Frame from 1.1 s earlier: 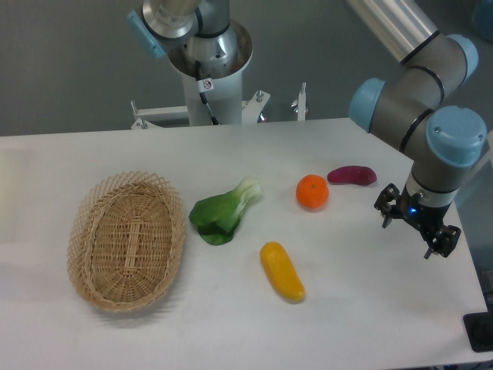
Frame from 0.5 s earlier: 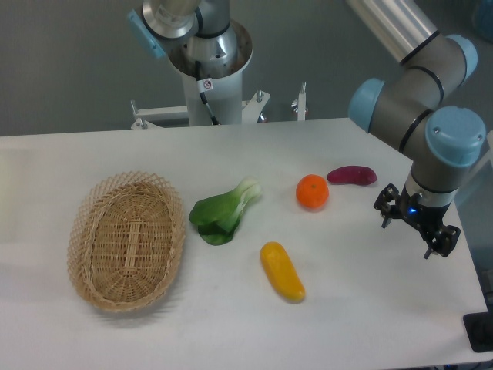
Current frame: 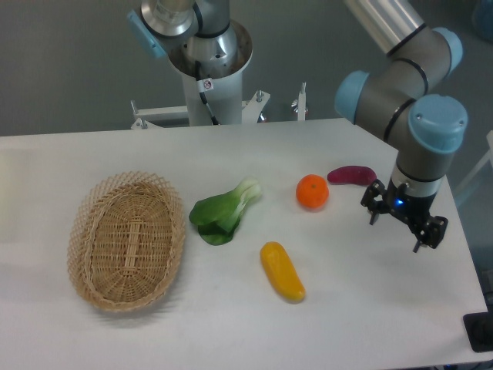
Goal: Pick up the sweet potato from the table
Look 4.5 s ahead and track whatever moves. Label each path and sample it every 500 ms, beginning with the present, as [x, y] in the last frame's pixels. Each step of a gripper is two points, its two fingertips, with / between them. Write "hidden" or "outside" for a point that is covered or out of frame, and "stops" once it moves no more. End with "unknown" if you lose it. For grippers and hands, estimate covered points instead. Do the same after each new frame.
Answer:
purple sweet potato: [352, 175] [352, 175] [352, 175] [352, 175] [352, 175] [354, 174] [365, 179] [384, 190] [404, 202] [410, 229]
gripper: [416, 247]/[376, 223] [384, 234]/[357, 202] [379, 213]/[360, 181] [365, 199]/[353, 166] [348, 189]/[336, 156] [343, 181]/[338, 167] [354, 177]/[352, 172] [374, 179]/[371, 174] [398, 210]/[393, 205] [408, 241]/[402, 236]

